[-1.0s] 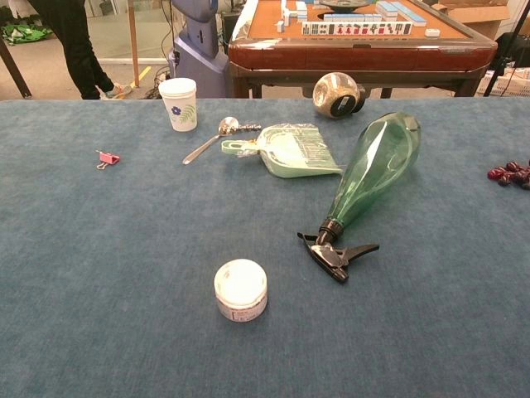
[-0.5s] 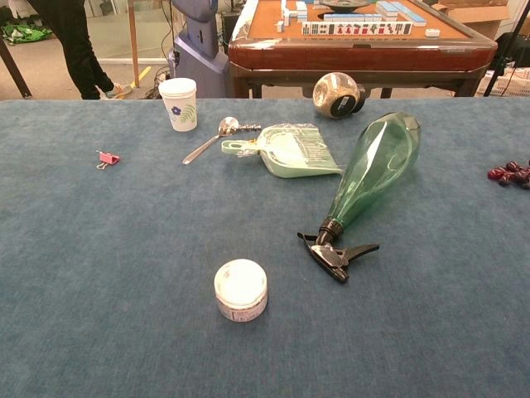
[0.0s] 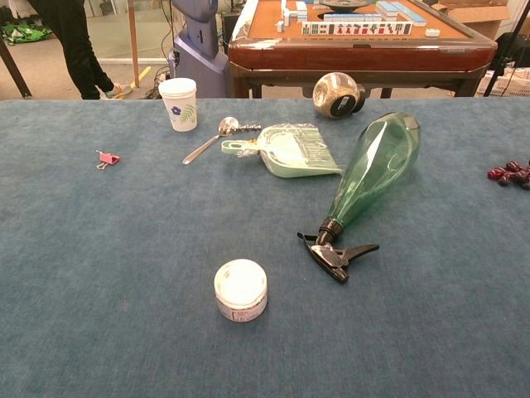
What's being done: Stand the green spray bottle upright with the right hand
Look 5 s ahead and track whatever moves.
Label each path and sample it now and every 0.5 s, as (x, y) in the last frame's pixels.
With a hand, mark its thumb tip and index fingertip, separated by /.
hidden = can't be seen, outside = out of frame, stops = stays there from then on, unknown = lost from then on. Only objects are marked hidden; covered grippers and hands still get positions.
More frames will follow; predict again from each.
green spray bottle: (367, 182) (367, 182) (367, 182) (367, 182) (367, 182) (366, 178) (362, 154) (368, 124) (378, 129) (383, 139) (395, 143)
right robot hand: outside (518, 200)/(443, 130) (428, 208)/(359, 154) (381, 216)/(320, 177) (368, 220)/(322, 195) (359, 209)/(331, 192) (350, 166)/(327, 142) (365, 106)/(349, 90) (389, 91)/(363, 91) (399, 104)/(363, 105) (412, 119)/(360, 104)

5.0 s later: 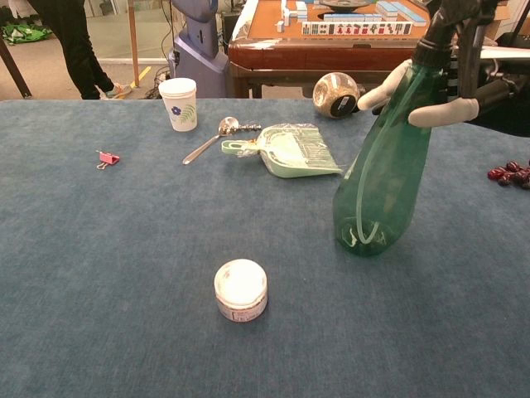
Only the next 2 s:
right robot hand: (412, 119)/(360, 104) (436, 126)/(369, 93) (473, 129)/(412, 73) outside outside

